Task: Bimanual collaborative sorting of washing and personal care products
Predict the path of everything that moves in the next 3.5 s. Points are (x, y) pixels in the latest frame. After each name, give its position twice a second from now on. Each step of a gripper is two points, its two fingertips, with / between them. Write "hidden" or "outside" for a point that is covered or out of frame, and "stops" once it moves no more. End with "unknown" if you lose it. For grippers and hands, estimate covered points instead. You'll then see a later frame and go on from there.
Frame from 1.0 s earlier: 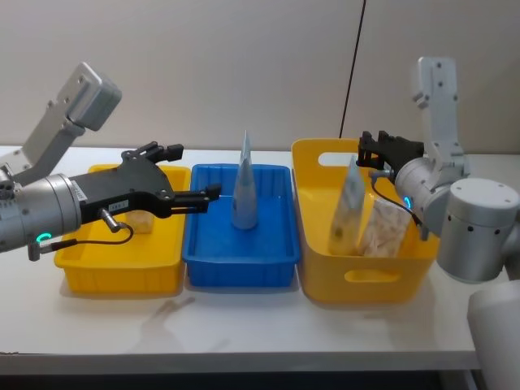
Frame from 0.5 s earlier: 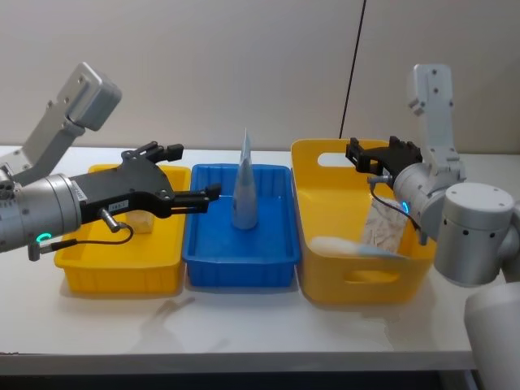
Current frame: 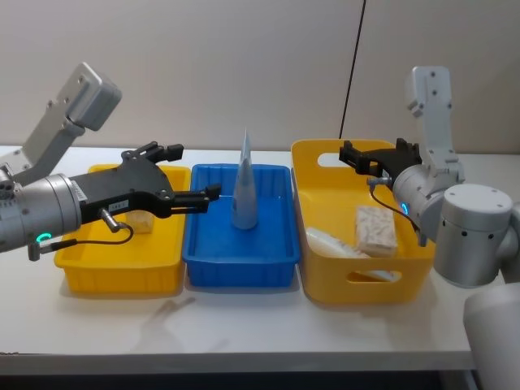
robot's right gripper: (347, 144)/(398, 139) (345, 145)/(396, 140) (339, 158)/(387, 147) (343, 183)/(388, 166) (333, 197)/(378, 176) (317, 205)/(361, 182) (312, 208)/(355, 184) (310, 209)/(354, 185)

